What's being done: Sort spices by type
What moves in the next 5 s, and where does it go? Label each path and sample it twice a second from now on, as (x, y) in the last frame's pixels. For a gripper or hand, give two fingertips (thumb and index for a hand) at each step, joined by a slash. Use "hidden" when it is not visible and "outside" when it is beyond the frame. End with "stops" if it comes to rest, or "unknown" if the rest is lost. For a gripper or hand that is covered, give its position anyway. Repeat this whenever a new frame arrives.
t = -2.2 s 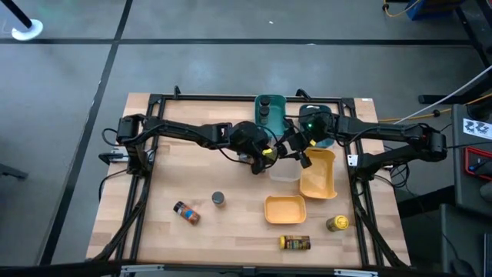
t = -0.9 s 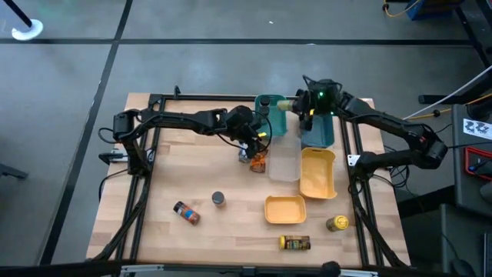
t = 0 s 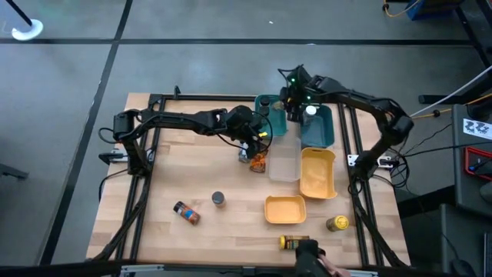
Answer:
hand on the right: (316, 264)/(321, 255) (313, 261)/(317, 252) (311, 258)/(314, 250) (310, 257)/(313, 249) (310, 255)/(312, 246) (311, 253)/(317, 244) (313, 253)/(321, 243) (317, 256)/(326, 246) (322, 262)/(331, 251) (322, 264)/(330, 256) (321, 264)/(328, 257)
robot's left gripper: (263, 136)/(266, 147) (263, 136)/(267, 147) (263, 136)/(267, 147) (263, 136)/(267, 147) (263, 136)/(267, 147) (263, 136)/(267, 147) (262, 137)/(266, 147) (232, 145)/(239, 152) (198, 182)/(210, 184) (180, 214)/(194, 212) (180, 216)/(193, 214)
robot's right gripper: (285, 108)/(286, 99) (283, 113)/(284, 104) (282, 113)/(283, 104) (282, 113)/(283, 103) (281, 112)/(282, 100) (285, 106)/(287, 94) (289, 103)/(291, 91) (291, 101)/(293, 89) (293, 101)/(295, 89) (291, 106)/(293, 94) (290, 107)/(291, 95)

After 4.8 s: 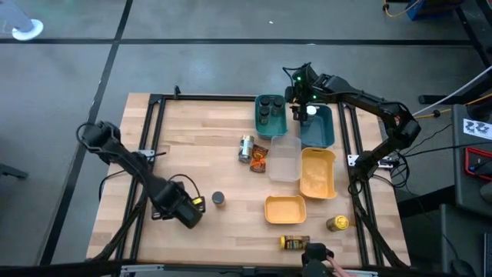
robot's left gripper: (178, 215)/(192, 213) (180, 216)/(193, 214) (181, 218)/(193, 212) (178, 216)/(190, 208) (184, 219)/(195, 211) (183, 218)/(195, 211) (182, 215)/(193, 208) (182, 210)/(192, 203) (186, 201)/(197, 195) stops

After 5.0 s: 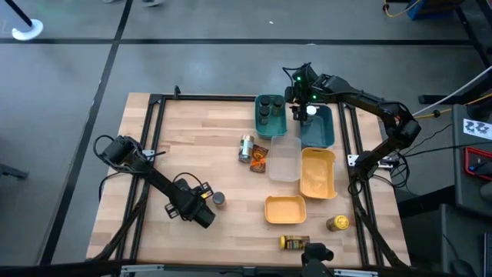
robot's left gripper: (188, 199)/(196, 194) (188, 191)/(196, 186) (188, 183)/(197, 179) (191, 172)/(200, 169) (196, 159)/(205, 157) (206, 141)/(216, 142) (214, 129)/(223, 129) (229, 129)/(238, 129) (260, 121)/(268, 127) (269, 111)/(276, 117) (273, 111)/(279, 118)
robot's right gripper: (290, 107)/(291, 95) (290, 107)/(291, 95) (290, 107)/(291, 95) (290, 107)/(291, 95) (290, 107)/(291, 95) (290, 107)/(291, 95) (290, 107)/(291, 95) (290, 107)/(291, 95) (290, 107)/(291, 95) (290, 107)/(291, 95) (291, 123)/(289, 111)

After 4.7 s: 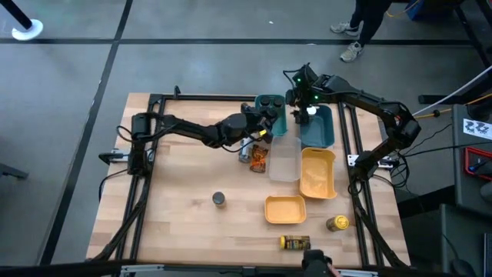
robot's right gripper: (290, 114)/(291, 102) (288, 130)/(284, 119) (282, 131)/(279, 120) (280, 130)/(277, 119) (280, 129)/(277, 118) (280, 124)/(279, 112) (279, 127)/(277, 116) (276, 131)/(274, 119) (276, 131)/(274, 119) (275, 131)/(273, 119) (278, 128)/(277, 116)

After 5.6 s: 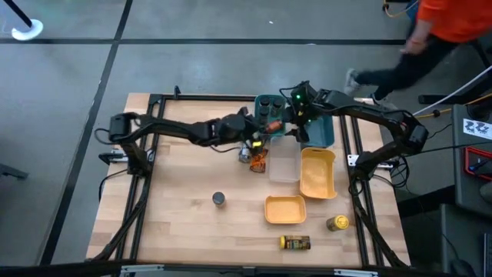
robot's left gripper: (267, 123)/(271, 135) (244, 157)/(246, 170) (231, 179)/(233, 191) (212, 190)/(216, 202) (210, 198)/(212, 210) (213, 195)/(215, 207) (219, 197)/(221, 209) (224, 195)/(226, 207) (226, 193)/(229, 205) (239, 185)/(242, 195) (262, 141)/(265, 151)
robot's right gripper: (284, 135)/(282, 124) (284, 152)/(280, 140) (285, 162)/(279, 150) (285, 168)/(278, 156) (284, 168)/(278, 156) (284, 168)/(278, 156) (284, 168)/(277, 156) (284, 168)/(277, 156) (284, 168)/(278, 156) (288, 163)/(282, 151) (296, 145)/(293, 130)

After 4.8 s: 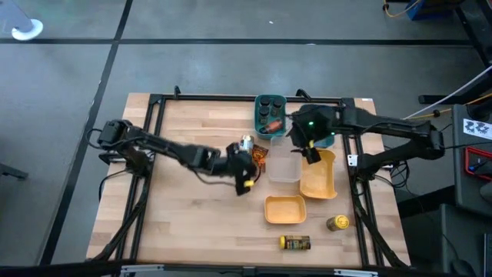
robot's left gripper: (254, 164)/(256, 174) (268, 113)/(272, 122) (275, 106)/(280, 114) (274, 110)/(279, 118) (272, 110)/(277, 118) (272, 110)/(276, 118) (272, 110)/(277, 118) (272, 110)/(277, 119) (272, 109)/(277, 118) (274, 107)/(278, 116) (273, 105)/(278, 115)
robot's right gripper: (291, 151)/(287, 137) (301, 143)/(299, 128) (302, 129)/(303, 114) (301, 122)/(302, 109) (292, 121)/(293, 108) stops

